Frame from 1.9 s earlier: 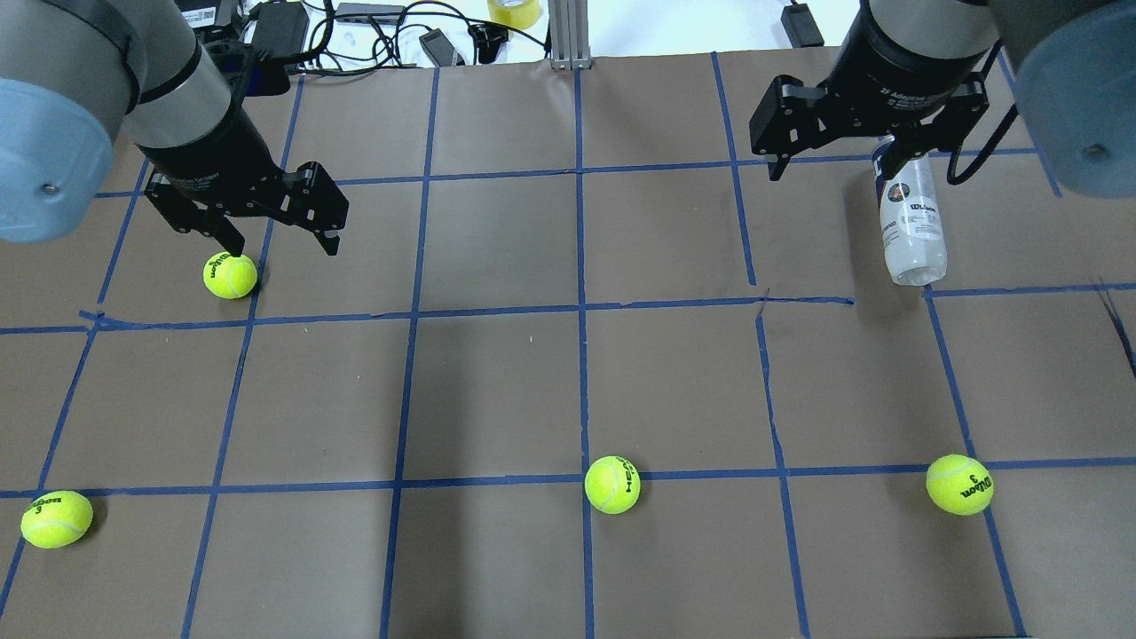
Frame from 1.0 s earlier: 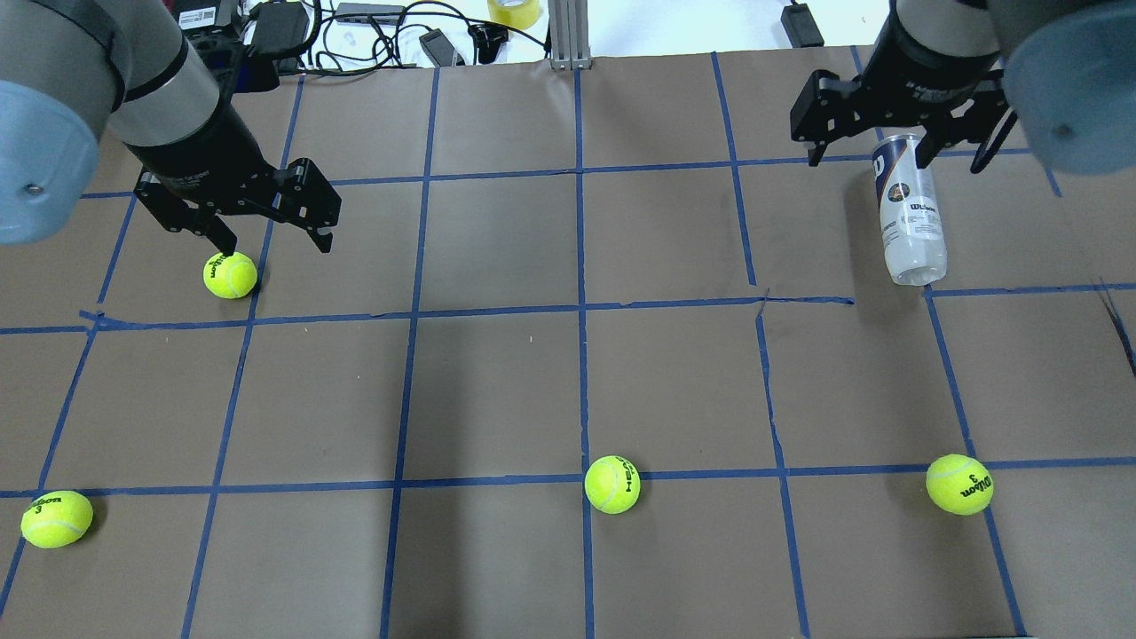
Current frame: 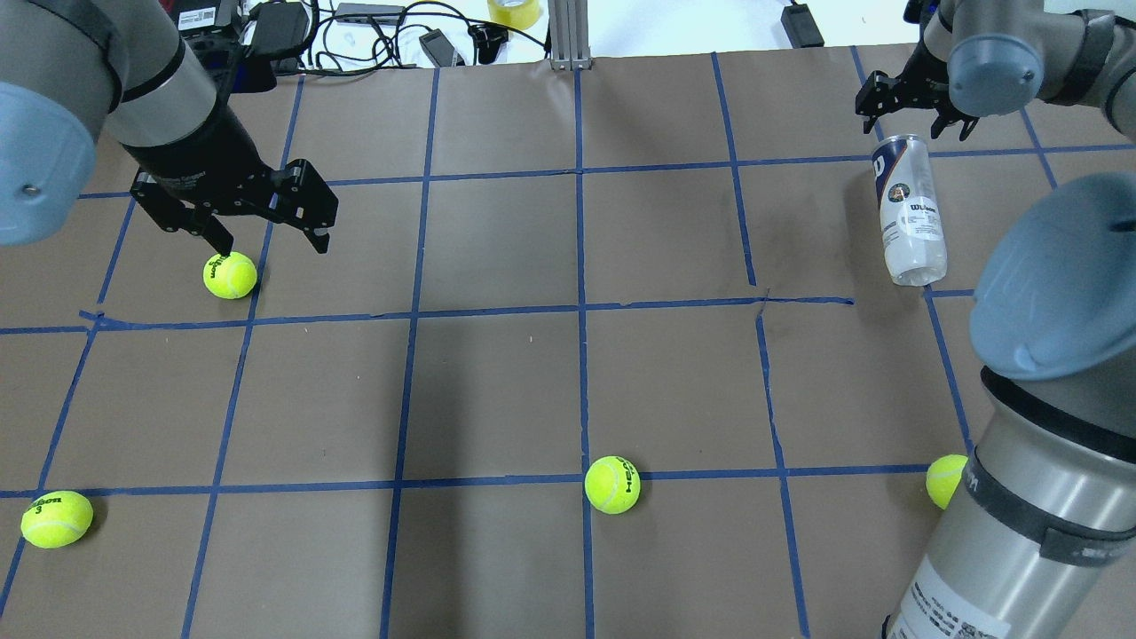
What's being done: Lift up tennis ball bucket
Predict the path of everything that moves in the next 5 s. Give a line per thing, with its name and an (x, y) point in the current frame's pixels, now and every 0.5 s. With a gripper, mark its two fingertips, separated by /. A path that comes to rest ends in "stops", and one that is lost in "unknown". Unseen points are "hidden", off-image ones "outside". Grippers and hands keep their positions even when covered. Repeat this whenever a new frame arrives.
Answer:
white and navy tennis ball can: (909, 211) (909, 211) (905, 211) (849, 210) (793, 209) (724, 213) (625, 232) (567, 245) (547, 246) (545, 241) (543, 234)
robot's left gripper: (233, 249)/(321, 246) (233, 249)/(322, 245) (233, 249)/(322, 245) (233, 249)/(322, 245) (233, 248)/(322, 245) (230, 246)/(318, 242) (207, 239)/(296, 233) (207, 240)/(296, 233) (208, 240)/(296, 233) (208, 239)/(297, 232) (218, 226)/(304, 218)
robot's right gripper: (872, 129)/(934, 134) (874, 157)/(933, 162) (875, 167)/(933, 169) (878, 158)/(925, 156) (773, 139)/(814, 124) (649, 193)/(679, 164) (556, 241)/(563, 199) (506, 280)/(497, 239) (508, 271)/(505, 215) (547, 192)/(567, 136) (688, 131)/(731, 78)

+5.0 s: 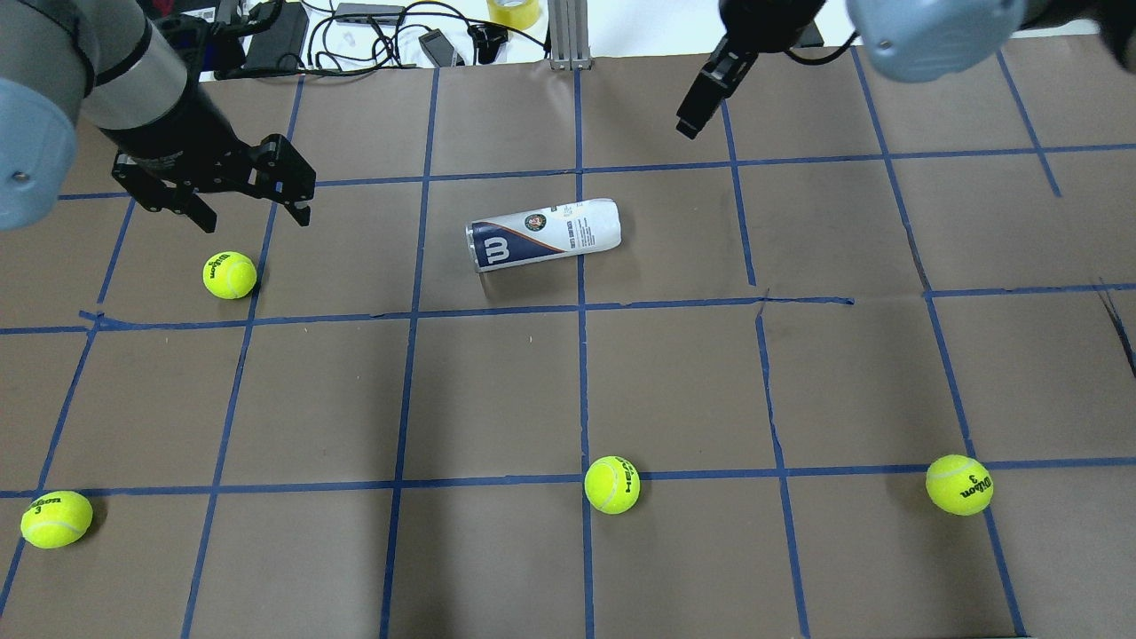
white and navy tennis ball can: (543, 234) (542, 217) (537, 196) (533, 180) (535, 186) (536, 196) (537, 193) (545, 190) (525, 168) (481, 128) (473, 140)
robot's left gripper: (217, 226)/(303, 218) (319, 219)/(387, 199) (383, 198)/(436, 170) (417, 176)/(461, 143) (422, 149)/(462, 113) (441, 183)/(477, 146) (461, 199)/(495, 159) (474, 199)/(502, 164) (491, 175)/(497, 166) (457, 95)/(459, 91) (434, 89)/(437, 87)
robot's right gripper: (686, 131)/(728, 78) (742, 131)/(818, 104) (791, 116)/(890, 110) (787, 127)/(886, 128) (787, 127)/(886, 129) (788, 127)/(887, 128) (788, 129)/(887, 129) (786, 132)/(884, 132) stops

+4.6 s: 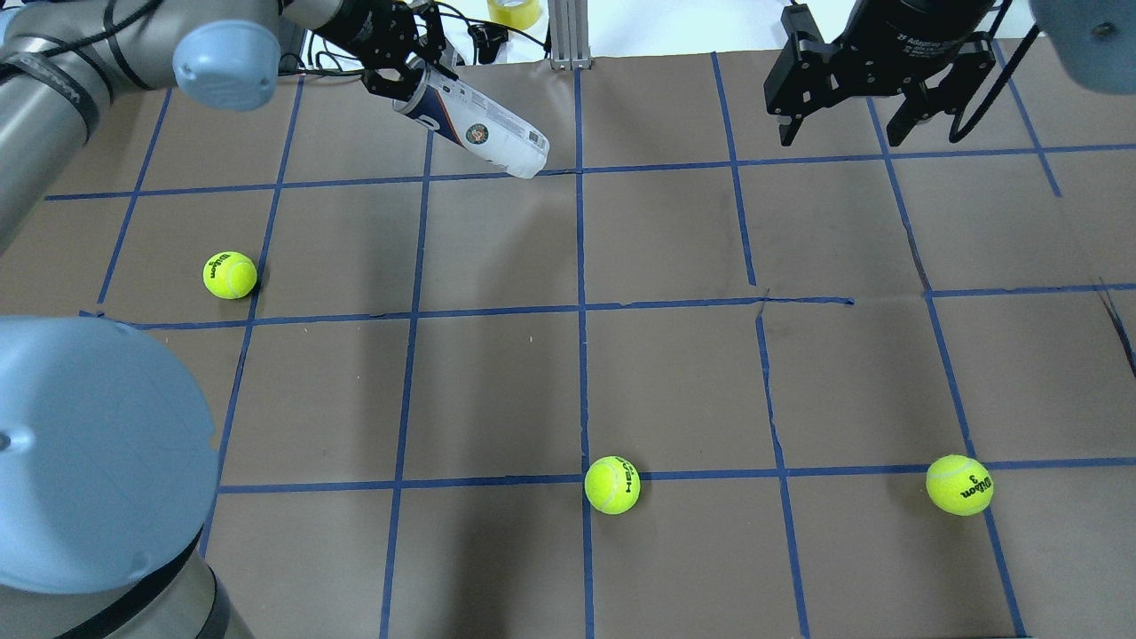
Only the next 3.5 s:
white and navy tennis ball can: (474, 122) (473, 143) (473, 163) (472, 184) (478, 191) stops
robot's left gripper: (450, 84)/(453, 80) (435, 95)/(439, 94) (463, 127)/(467, 127) (484, 149)/(488, 149) (480, 153)/(509, 152) (441, 125)/(514, 122) (318, 105)/(401, 99) (226, 169)/(314, 159)

